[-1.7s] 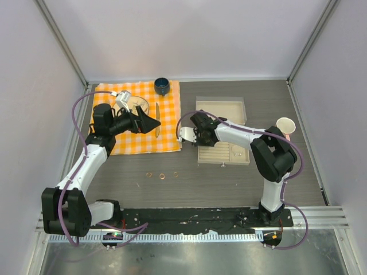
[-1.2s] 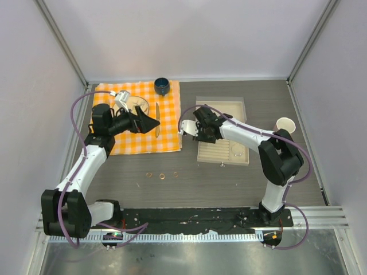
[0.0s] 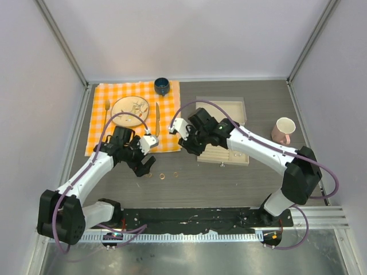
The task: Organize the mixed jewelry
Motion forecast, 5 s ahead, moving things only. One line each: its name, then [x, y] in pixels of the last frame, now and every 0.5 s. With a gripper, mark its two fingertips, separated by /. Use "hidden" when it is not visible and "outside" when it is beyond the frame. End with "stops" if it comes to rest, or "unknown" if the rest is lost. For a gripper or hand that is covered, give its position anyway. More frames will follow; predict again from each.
small gold ring: [149, 175] [149, 175] [149, 175] [149, 175] [149, 175] [149, 175] [149, 175] [150, 174] [152, 173] [153, 170] [155, 164]
left gripper: [139, 176]/[149, 171] [138, 178]/[147, 173] [137, 179]/[146, 174] [139, 177]/[148, 173] [141, 177]/[149, 172] [141, 178]/[150, 173] [142, 179]/[150, 174] [143, 178]/[151, 174] [144, 176]/[150, 173] [145, 174]/[150, 171] [150, 167]/[154, 163]
right gripper: [198, 155]/[188, 151] [193, 159]/[182, 154] [189, 162]/[177, 156] [192, 160]/[181, 154] [195, 161]/[184, 154] [196, 161]/[185, 154] [197, 161]/[185, 154] [197, 161]/[186, 154] [201, 158]/[190, 152] [205, 152]/[195, 147] [200, 148]/[190, 146]

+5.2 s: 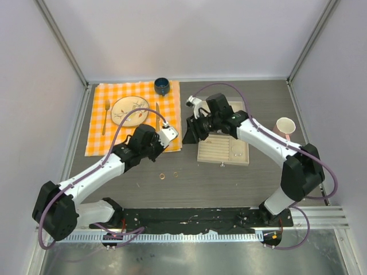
right gripper: [194, 143]/[183, 143] [185, 142]/[176, 143] [179, 142]/[173, 144] [175, 145]/[169, 146] [171, 146]/[166, 147] [169, 147]/[164, 148] [167, 148]/[164, 148] stops

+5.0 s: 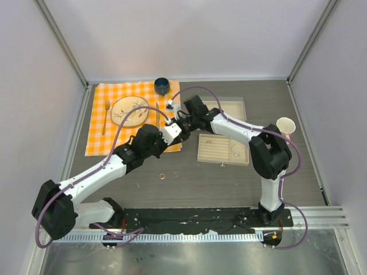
left gripper: [158, 158]/[161, 155] [160, 157]/[166, 151] [161, 159]/[170, 151] [161, 161]/[170, 153] [156, 158]/[164, 150] [153, 156]/[161, 148] stops
right gripper: [166, 148]/[164, 148] [171, 146]/[169, 146] [176, 144]/[174, 143] [181, 143]/[179, 142] [209, 139]/[207, 139] [225, 145]/[223, 144] [224, 146]/[222, 145] [222, 146]/[221, 146] [222, 148]/[220, 148] stops

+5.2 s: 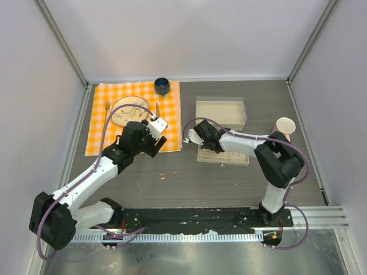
thick gold ring: [162, 176] [162, 176] [162, 176] [162, 176] [162, 176] [162, 176] [162, 176] [162, 176] [162, 175] [163, 172] [167, 154]
left gripper: [152, 158]/[159, 149] [152, 157]/[159, 148] [151, 161]/[159, 152] [149, 170]/[159, 162] [150, 178]/[160, 172] [153, 179]/[163, 175] [154, 178]/[163, 174] [154, 178]/[163, 174] [155, 177]/[163, 174] [156, 175]/[161, 171] [159, 161]/[164, 154]
right gripper: [220, 151]/[219, 147] [220, 149]/[216, 145] [213, 148]/[200, 139] [206, 152]/[194, 146] [204, 156]/[195, 154] [206, 158]/[198, 155] [208, 158]/[199, 156] [208, 158]/[199, 156] [208, 157]/[199, 155] [210, 155]/[201, 152] [211, 141]/[202, 140]

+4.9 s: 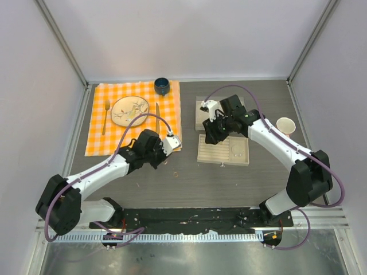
thick gold ring: [165, 162] [172, 130] [173, 124] [173, 124] [173, 124] [173, 124] [173, 124] [175, 125] [180, 126] [189, 123] [186, 131]
left gripper: [157, 168]/[162, 163] [167, 139]/[171, 129] [169, 135]/[172, 123] [170, 135]/[173, 123] [170, 135]/[173, 123] [170, 134]/[173, 123] [170, 134]/[173, 123] [169, 134]/[174, 123] [167, 133]/[176, 122] [183, 135]/[175, 123] [186, 138]/[182, 127]
right gripper: [216, 144]/[206, 143] [198, 133]/[189, 131] [184, 125]/[180, 122] [179, 126]/[175, 124] [177, 125]/[173, 123] [176, 125]/[173, 123] [175, 125]/[174, 123] [176, 125]/[176, 124] [181, 126]/[181, 125] [190, 124]/[190, 122] [188, 132]/[188, 130]

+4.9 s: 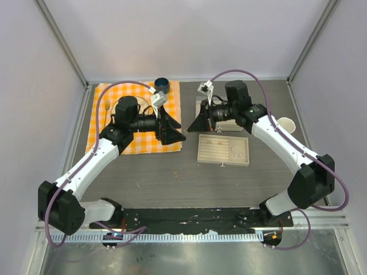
left gripper: [186, 139]/[181, 127] [186, 138]/[185, 130] [186, 135]/[186, 131] [186, 133]/[186, 131] [185, 131]/[185, 129] [188, 130]/[188, 128] [192, 141]/[194, 141] [201, 142]/[203, 141] [205, 145]/[207, 145] [211, 150]/[213, 150] [212, 151]/[214, 150]
right gripper: [188, 131]/[188, 129] [188, 133]/[188, 131] [187, 133]/[187, 131] [187, 133]/[187, 131] [190, 133]/[192, 127] [203, 126]/[204, 121] [246, 116]/[241, 104] [261, 119]/[261, 107] [265, 122]/[265, 112] [262, 125]/[261, 114] [262, 126]/[261, 116]

